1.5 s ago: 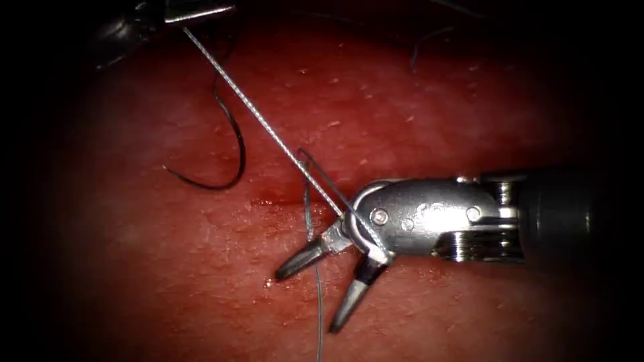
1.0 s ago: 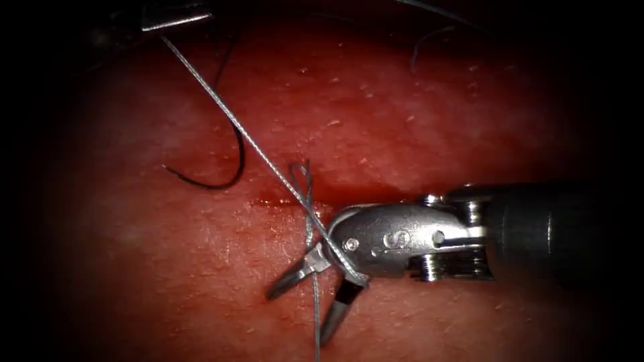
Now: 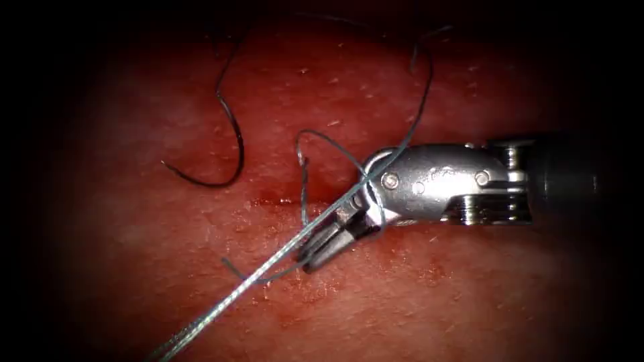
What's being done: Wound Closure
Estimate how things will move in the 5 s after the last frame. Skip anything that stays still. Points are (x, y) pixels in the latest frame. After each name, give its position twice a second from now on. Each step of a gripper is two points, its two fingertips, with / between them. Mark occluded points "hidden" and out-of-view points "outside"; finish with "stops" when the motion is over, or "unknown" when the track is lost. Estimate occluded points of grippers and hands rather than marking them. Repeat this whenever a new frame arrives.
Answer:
curved suture needle: (216, 156) (208, 145) (200, 134) (195, 132) (207, 169) (209, 202) (197, 240) (187, 271) hidden hidden hidden
grey-blue suture thread: (302, 221) (293, 227) (285, 232) (279, 234) (287, 225) (295, 214) (304, 202) (310, 197) (312, 197) (317, 182) (324, 163)
right gripper: (300, 260)/(307, 270) (299, 217)/(305, 226) (299, 174)/(303, 182) (299, 137)/(301, 144) (302, 123)/(304, 131) (308, 105)/(309, 113) (324, 85)/(324, 94) (342, 79)/(342, 87) (349, 84)/(349, 91) (400, 85)/(398, 106) (463, 85)/(458, 123)

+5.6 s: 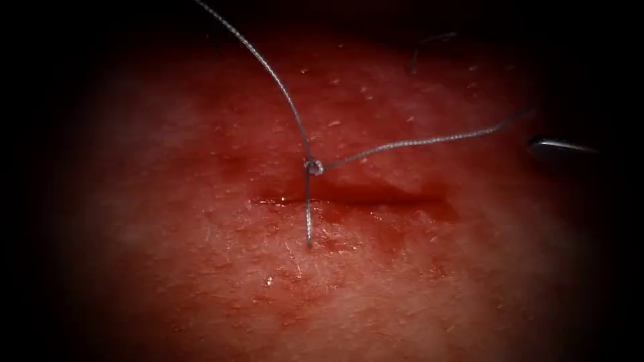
curved suture needle: hidden hidden hidden hidden hidden hidden hidden hidden hidden (290, 323) (341, 340)
grey-blue suture thread: (332, 141) (316, 150) (300, 159) (287, 166) (292, 156) (292, 156) (292, 156) (284, 161) (270, 176) (269, 183) (276, 174)
left gripper: outside outside outside (470, 299)/(467, 313) (553, 302)/(551, 314) (570, 296)/(567, 308) (560, 306)/(558, 317) (564, 320)/(562, 331) (567, 326)/(565, 337) outside outside
right gripper: (538, 85)/(530, 145) (463, 85)/(444, 157) (387, 85)/(359, 169) (330, 61)/(293, 147) (311, 22)/(277, 97) (250, 19)/(212, 87) (200, 56)/(199, 65) (253, 35)/(239, 71) (265, 49)/(247, 105) (266, 94)/(261, 127) (324, 81)/(321, 101)

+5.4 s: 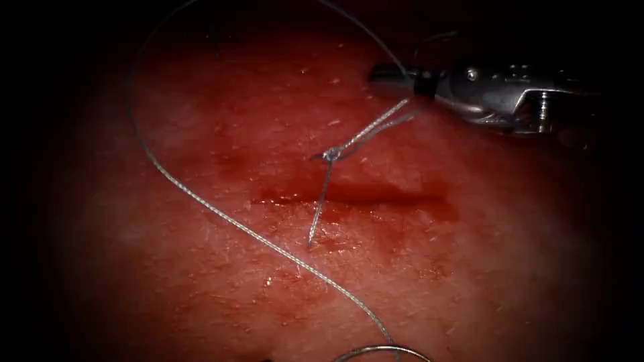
curved suture needle: (382, 353) (380, 351) (378, 350) (372, 346) (366, 342) (361, 338) (357, 333) (354, 330) (351, 329) (350, 328) (338, 331)
grey-blue suture thread: (282, 167) (288, 165) (288, 165) (288, 165) (293, 164) (315, 196) (354, 206) (366, 208) (321, 237) (314, 239) (304, 231)
left gripper: outside (142, 233)/(202, 327) (137, 132)/(197, 206) (158, 106)/(211, 165) (192, 155)/(219, 188) (219, 254)/(226, 271) (271, 297)/(276, 314) (307, 299)/(312, 316) outside outside outside
right gripper: (370, 71)/(369, 80) (402, 79)/(400, 89) (405, 86)/(402, 96) (404, 90)/(401, 99) (401, 88)/(398, 98) (423, 57)/(402, 105) (446, 90)/(418, 165) (432, 124)/(405, 201) (365, 120)/(345, 173) (362, 134)/(352, 154) (354, 113)/(353, 123)

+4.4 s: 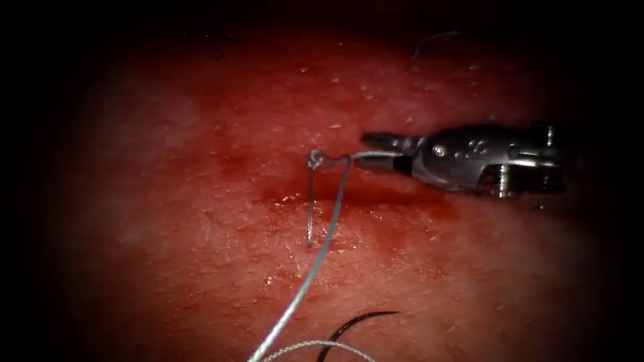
curved suture needle: (350, 328) (350, 328) (291, 341) (261, 349) stops
grey-blue suture thread: (317, 241) (302, 231) (313, 228) (329, 229) (340, 237) (344, 231) (347, 216) (322, 241) (307, 186) (332, 186) (362, 186)
left gripper: outside outside outside outside outside outside outside outside (141, 220)/(144, 242) (165, 66)/(169, 80) (279, 95)/(283, 103)
right gripper: (362, 138)/(351, 160) (359, 121)/(357, 131) (335, 85)/(334, 94) (314, 61)/(313, 70) (307, 69)/(305, 78) (344, 65)/(334, 92) (392, 55)/(370, 115) (384, 67)/(364, 139) (335, 56)/(318, 108) (302, 71)/(288, 127) (282, 89)/(264, 144)

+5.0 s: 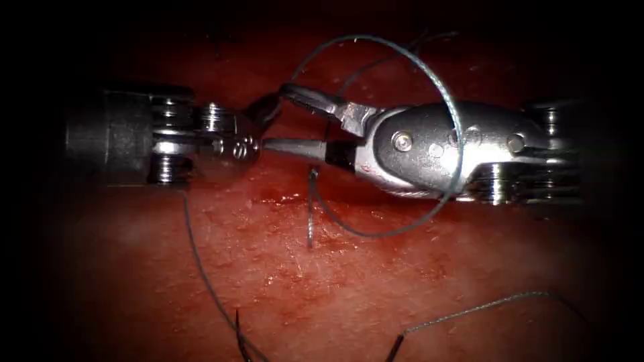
curved suture needle: (257, 348) (257, 348) (257, 348) (257, 348) (257, 348) (257, 348) (257, 348) (257, 348) (267, 345) (283, 341) (297, 334)
grey-blue suture thread: (362, 186) (362, 189) (360, 193) (352, 199) (351, 190) (343, 186) (336, 184) (317, 197) (306, 200) (305, 191) (302, 185)
left gripper: (279, 95)/(283, 103) (293, 142)/(298, 152) (305, 185)/(310, 198) (307, 208)/(311, 221) (303, 213)/(306, 229) (295, 212)/(298, 228) (266, 195)/(268, 211) (223, 106)/(225, 120) outside outside outside
right gripper: (282, 89)/(264, 144) (294, 72)/(283, 103) (318, 63)/(303, 79) (376, 78)/(328, 101) (382, 56)/(342, 61) (370, 56)/(336, 66) (343, 63)/(339, 70) (329, 99)/(325, 106) (317, 141)/(312, 148) (319, 179)/(313, 185) (318, 219)/(312, 226)

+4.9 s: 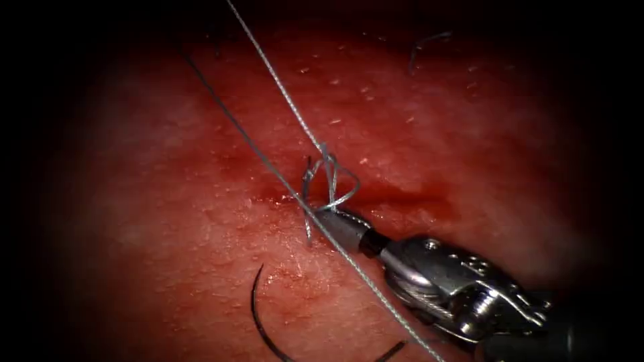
curved suture needle: (297, 337) (296, 324) (270, 326) (245, 328) (240, 305) (179, 294) (179, 300) (181, 310) (183, 303) (188, 294) (186, 289)
grey-blue suture thread: (304, 183) (293, 192) (276, 206) (252, 214) (253, 204) (288, 197) (284, 197) (278, 197) (310, 185) (321, 187) (303, 177)
left gripper: outside outside outside outside outside outside outside outside outside (125, 52)/(129, 61) (137, 93)/(149, 131)
right gripper: (320, 209)/(314, 215) (309, 259)/(303, 267) (303, 290)/(297, 299) outside (309, 348)/(302, 356) outside outside outside outside (470, 311)/(464, 318) (459, 314)/(453, 321)

